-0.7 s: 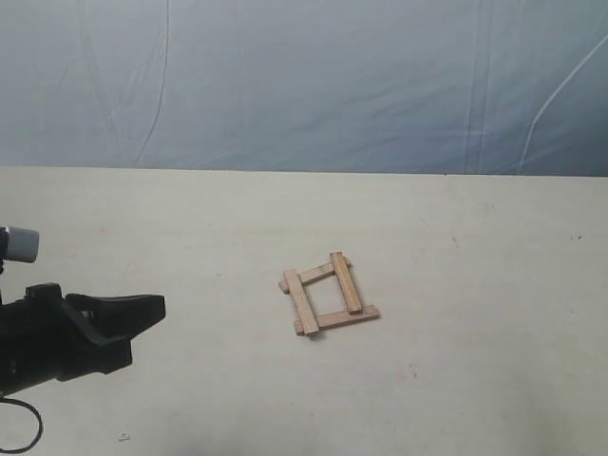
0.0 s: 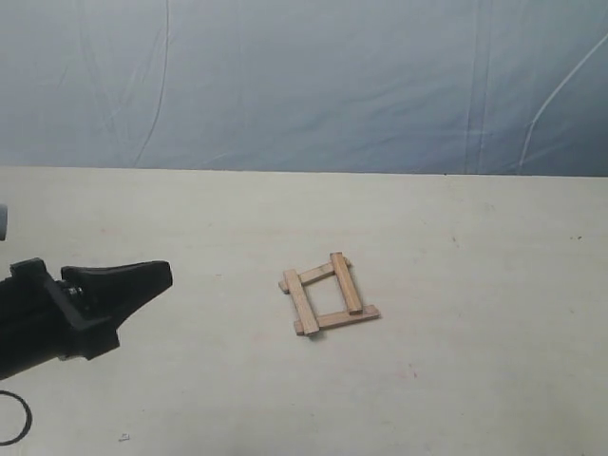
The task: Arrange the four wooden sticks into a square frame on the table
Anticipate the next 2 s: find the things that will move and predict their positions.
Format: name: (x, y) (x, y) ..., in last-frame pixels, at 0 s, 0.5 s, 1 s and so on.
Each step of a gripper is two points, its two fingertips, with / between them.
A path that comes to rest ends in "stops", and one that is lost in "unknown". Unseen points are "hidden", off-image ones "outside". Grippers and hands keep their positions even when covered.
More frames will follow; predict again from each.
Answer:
robot's left gripper: (170, 274)/(170, 274) outside outside outside outside

